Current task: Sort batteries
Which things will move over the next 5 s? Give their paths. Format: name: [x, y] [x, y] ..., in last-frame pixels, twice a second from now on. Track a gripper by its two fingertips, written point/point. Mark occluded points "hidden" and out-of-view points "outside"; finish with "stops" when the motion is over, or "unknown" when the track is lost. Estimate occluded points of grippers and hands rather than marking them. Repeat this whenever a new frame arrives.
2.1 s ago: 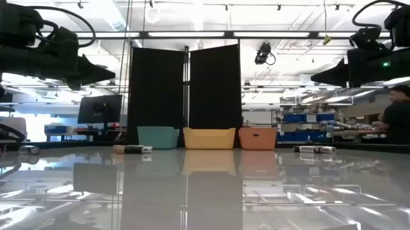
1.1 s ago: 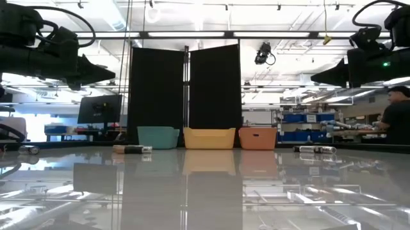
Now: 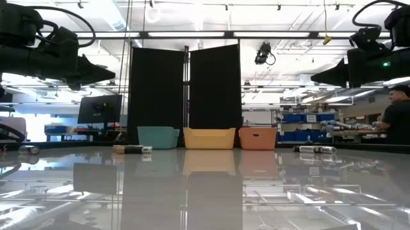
robot's left gripper: [115, 76]/[115, 76] [115, 76]/[115, 76] [115, 73]/[115, 73] [115, 62]/[115, 62] [111, 40]/[111, 40] [109, 23]/[109, 22] [131, 52]/[131, 52] [148, 50]/[148, 49] [150, 66]/[150, 66] [142, 83]/[142, 83] [141, 82]/[141, 82]

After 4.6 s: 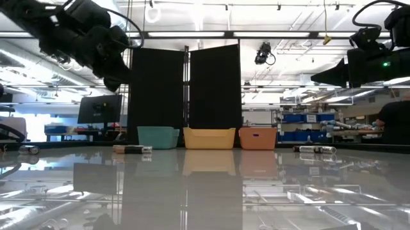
black and copper battery: [125, 149] [125, 149] [125, 149] [125, 149] [125, 149] [125, 149] [125, 149] [125, 149] [132, 127] [176, 94] [202, 116]
robot's left gripper: [141, 83]/[141, 83] [140, 82]/[140, 82] [130, 116]/[129, 114] [122, 121]/[119, 120] [117, 137]/[113, 137] [119, 140]/[114, 141] [118, 152]/[113, 153] [114, 155]/[112, 155] [115, 128]/[114, 127] [173, 95]/[172, 94] [198, 124]/[198, 124]

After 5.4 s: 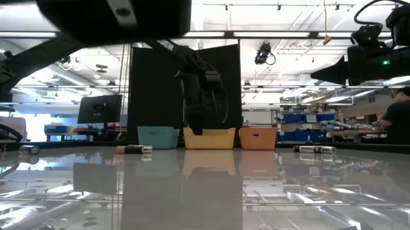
robot's left gripper: [198, 141]/[199, 141] [199, 141]/[200, 141] [210, 113]/[211, 113] [228, 102]/[229, 102] [204, 78]/[204, 77] [186, 80]/[186, 80] [187, 74]/[187, 73] [188, 72]/[188, 71] [188, 72]/[188, 71] stops
robot's right gripper: [311, 76]/[311, 77] [311, 76]/[311, 77] [311, 76]/[311, 76] [311, 75]/[311, 75] [311, 74]/[311, 75] [311, 72]/[311, 73] [310, 62]/[310, 63] [311, 88]/[312, 88] [318, 126]/[323, 127] [322, 145]/[329, 145] [323, 152]/[329, 151]

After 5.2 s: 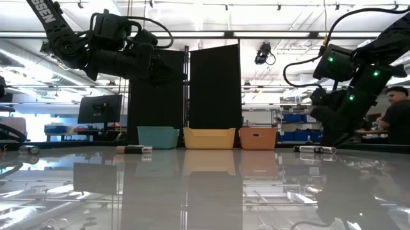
small dark battery: [316, 149] [299, 120] [262, 113] [260, 130] hidden hidden hidden hidden hidden hidden hidden
robot's right gripper: [324, 153]/[329, 152] [312, 128]/[314, 128] [259, 110]/[261, 110] [261, 135]/[263, 135] [263, 119]/[265, 119] [271, 110]/[271, 110] [269, 107]/[269, 107] [299, 113]/[299, 113] [354, 118]/[353, 119] [380, 121]/[379, 124] outside

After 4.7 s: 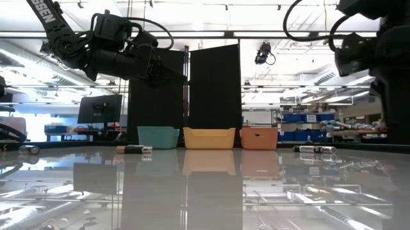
silver and black battery: hidden hidden hidden hidden hidden [409, 155] [405, 155] [399, 155] [393, 155] [326, 118] [243, 72]
robot's left gripper: [187, 78]/[187, 78] [187, 78]/[187, 78] [186, 82]/[186, 82] [186, 83]/[186, 82] [186, 82]/[186, 82] [186, 82]/[186, 82] [186, 83]/[186, 82] [186, 83]/[186, 83] [186, 83]/[186, 83] [186, 82]/[186, 81] [190, 62]/[190, 61]
robot's right gripper: [402, 120]/[397, 126] outside outside outside outside outside [408, 126]/[409, 127] [407, 145]/outside [402, 162]/outside [367, 148]/[369, 148] [240, 71]/[241, 73]

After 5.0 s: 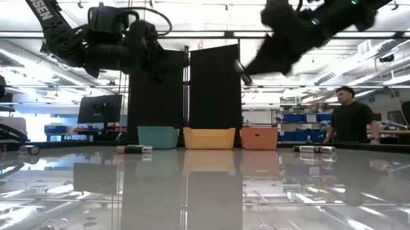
silver and black battery: [243, 72] [234, 57] [226, 41] [227, 40] [226, 36] [211, 47] [187, 68] [163, 89] [161, 112] hidden hidden
robot's left gripper: [190, 62]/[190, 61] [201, 30]/[200, 23] [225, 35]/[224, 25] [231, 32]/[230, 25] [231, 25]/[230, 22] [228, 13]/[228, 10] [202, 28]/[202, 26] [167, 87]/[169, 86] [166, 112]/[167, 111] [167, 127]/[169, 127] [166, 127]/[168, 127]
robot's right gripper: [240, 71]/[241, 73] [228, 49]/[229, 51] [226, 41]/[226, 43] [225, 40]/[226, 41] [224, 36]/[225, 37] [223, 29]/[226, 34] [236, 43]/[239, 46] [244, 75]/[246, 76] [242, 83]/[245, 84] [242, 84]/[245, 84] [239, 79]/[243, 80]

